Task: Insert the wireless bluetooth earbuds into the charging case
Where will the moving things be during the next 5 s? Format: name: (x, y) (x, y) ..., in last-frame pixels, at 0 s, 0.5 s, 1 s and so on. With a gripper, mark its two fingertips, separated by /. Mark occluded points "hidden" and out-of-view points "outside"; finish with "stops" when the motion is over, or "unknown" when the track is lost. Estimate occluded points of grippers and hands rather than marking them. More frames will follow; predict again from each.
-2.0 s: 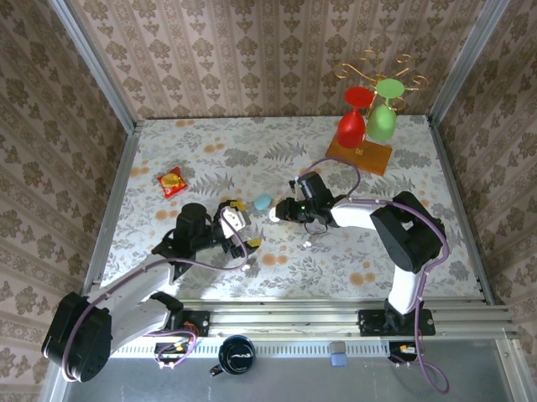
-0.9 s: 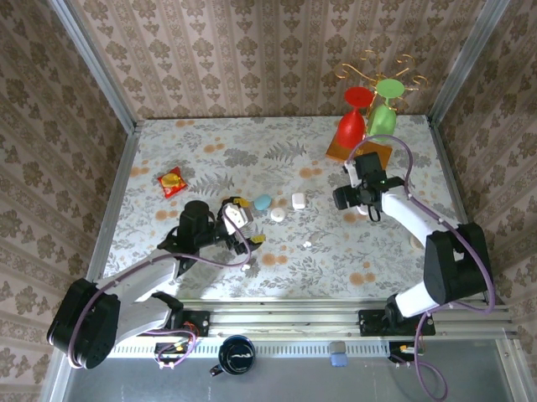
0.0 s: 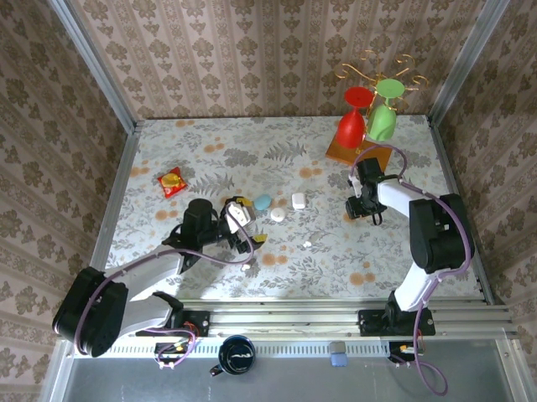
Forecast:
white oval charging case: hidden hidden (314, 206) (296, 217) (281, 225) (277, 227) (273, 228) stops
robot's left gripper: (253, 205)/(266, 234) (254, 204)/(266, 233) (260, 209)/(269, 238) (265, 211)/(271, 238) (270, 220)/(273, 239) (273, 223)/(274, 241) (273, 224)/(275, 240) (273, 228)/(274, 241) (273, 229)/(274, 239) stops
robot's right gripper: (354, 212)/(368, 208) (348, 209)/(358, 206) (311, 214)/(317, 207) (288, 231)/(290, 220) (282, 234)/(282, 223) (279, 236)/(279, 224) (277, 237)/(276, 226) (277, 241)/(276, 229) (276, 245)/(275, 223) (280, 234)/(284, 210) (284, 218)/(292, 195)

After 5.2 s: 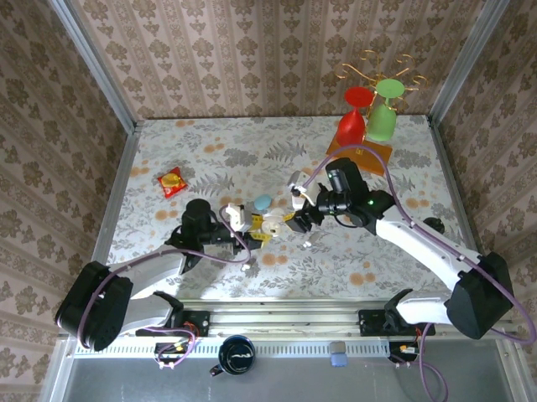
white oval charging case: (272, 225) (264, 214) (256, 202) (251, 197) (249, 197) (247, 197) (237, 192) (232, 190) (229, 189) (226, 189) (222, 188)
robot's left gripper: (269, 225)/(271, 235) (262, 216)/(264, 226) (255, 205)/(259, 214) (249, 197)/(254, 205) (247, 197)/(252, 206) (245, 199)/(250, 207) (237, 195)/(243, 202) (228, 192)/(235, 198) (228, 193)/(235, 199) (228, 193)/(235, 199) (220, 192)/(228, 197)
robot's right gripper: (284, 218)/(293, 195) (295, 206)/(314, 188) (308, 212)/(326, 216) (299, 234)/(317, 244) (296, 236)/(310, 245) (294, 232)/(307, 238) (292, 227)/(309, 229) (295, 239)/(312, 234) (301, 241)/(315, 237) (304, 243)/(319, 238) (298, 239)/(310, 232)

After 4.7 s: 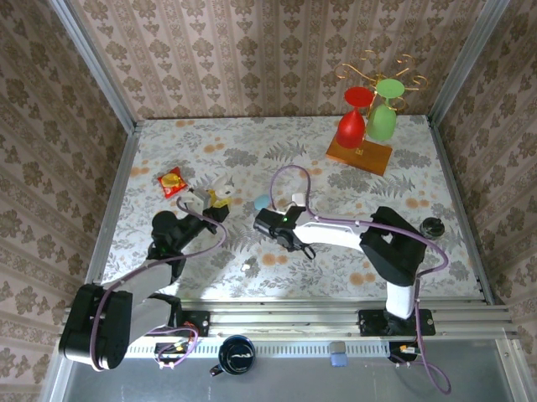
white oval charging case: (223, 188) (221, 189) (221, 189) (221, 189) (222, 189) (233, 191) (254, 197) (269, 201) (274, 203) stops
white earbud: hidden hidden hidden hidden hidden hidden hidden (287, 209) (279, 203) (274, 203) (273, 203)
robot's left gripper: (222, 192)/(229, 197) (220, 192)/(227, 197) (220, 193)/(227, 198) (219, 193)/(227, 198) (220, 194)/(227, 199) (231, 197)/(237, 203) (251, 198)/(256, 205) (268, 204)/(272, 213) (274, 203)/(278, 212) stops
robot's right gripper: (299, 238)/(313, 231) (301, 239)/(311, 232) (304, 241)/(312, 234) (306, 243)/(311, 238) (305, 240)/(308, 237) (297, 224)/(302, 224) (295, 211)/(298, 212) (286, 201)/(289, 203) (277, 197)/(279, 199) stops

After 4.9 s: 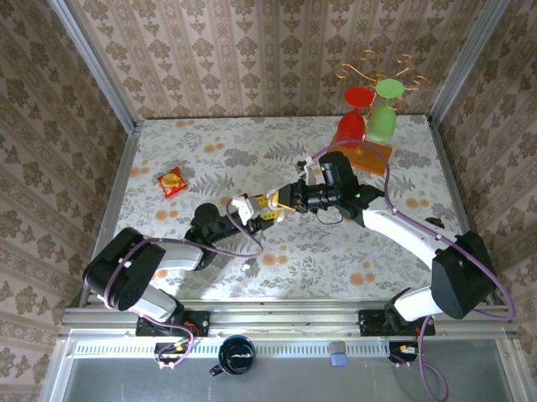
white oval charging case: (274, 200) (269, 194) (234, 181) (216, 175) (211, 173) (206, 173) (197, 173) (181, 174) (180, 174) (180, 175) (184, 174)
white earbud: (274, 203) (271, 200) (237, 186) (220, 179) (215, 177) (210, 176) (201, 176) (186, 176) (185, 177) (185, 177) (189, 177)
robot's left gripper: (275, 201)/(279, 210) (274, 201)/(278, 209) (238, 186)/(245, 192) (212, 177)/(220, 182) (209, 178)/(217, 182) (206, 177)/(215, 182) (198, 177)/(207, 181) (177, 180)/(186, 181) stops
robot's right gripper: (274, 200)/(277, 202) (277, 197)/(285, 200) (275, 210)/(285, 212) (248, 258)/(260, 260) (239, 269)/(250, 271) (234, 253)/(246, 255) (242, 255)/(255, 251) (235, 265)/(245, 256) (241, 265)/(250, 255) (244, 265)/(251, 256) (247, 262)/(251, 257)

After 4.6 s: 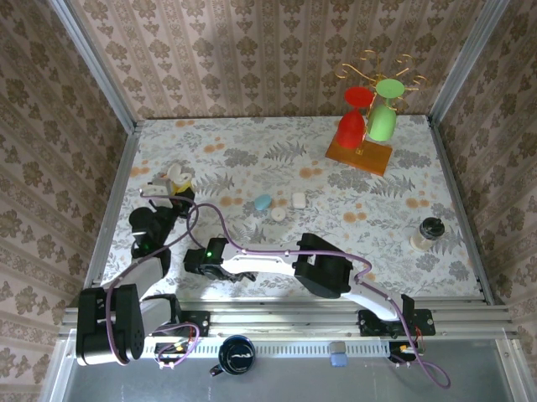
white oval charging case: (180, 175) (186, 174) (193, 173) (206, 176) (245, 195) (261, 206) stops
white earbud: (185, 178) (191, 177) (197, 176) (210, 180) (249, 200) (265, 210) (266, 213) (265, 212) (264, 211) hidden hidden
white earbud: hidden hidden hidden hidden hidden (273, 207) (267, 209) (266, 209) (261, 211) hidden hidden
robot's left gripper: (180, 182)/(189, 183) (181, 181)/(189, 182) (182, 179)/(191, 181) (204, 178)/(212, 182) (243, 198)/(249, 204) (261, 210)/(265, 218) stops
robot's right gripper: (246, 263)/(251, 256) (247, 261)/(251, 257) (253, 254)/(257, 249) (267, 236)/(272, 233) (284, 215)/(288, 212) (273, 208)/(276, 205) (270, 210)/(273, 206) (269, 211)/(272, 207) (266, 211)/(275, 202) (257, 199)/(271, 185) (255, 208)/(264, 196)

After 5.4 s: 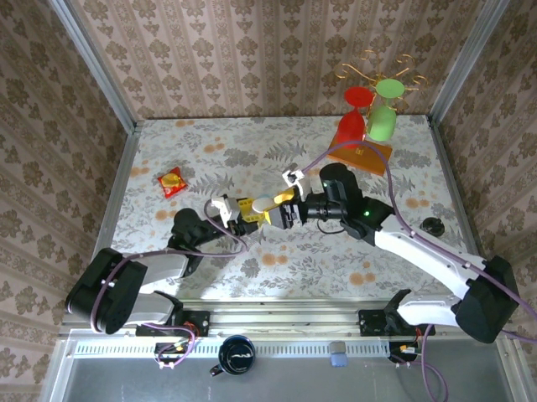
white oval charging case: (263, 204) (259, 190) (261, 183) (262, 185) (270, 192) (293, 214) (299, 229) stops
robot's left gripper: (260, 205)/(264, 213) (257, 189)/(262, 198) (258, 183)/(264, 191) (260, 184)/(265, 192) (255, 181)/(270, 207) (261, 208)/(269, 237) (261, 216)/(267, 245) (233, 191)/(253, 216) (168, 191)/(198, 195) (164, 192)/(193, 193) (164, 191)/(193, 192)
robot's right gripper: (265, 211)/(276, 200) (278, 194)/(288, 195) (268, 186)/(271, 194) (266, 187)/(267, 190) (273, 187)/(274, 189) (296, 214)/(298, 217) (298, 222)/(306, 229) (313, 201)/(332, 206) (352, 183)/(383, 182) (354, 189)/(383, 187) (359, 185)/(387, 185)

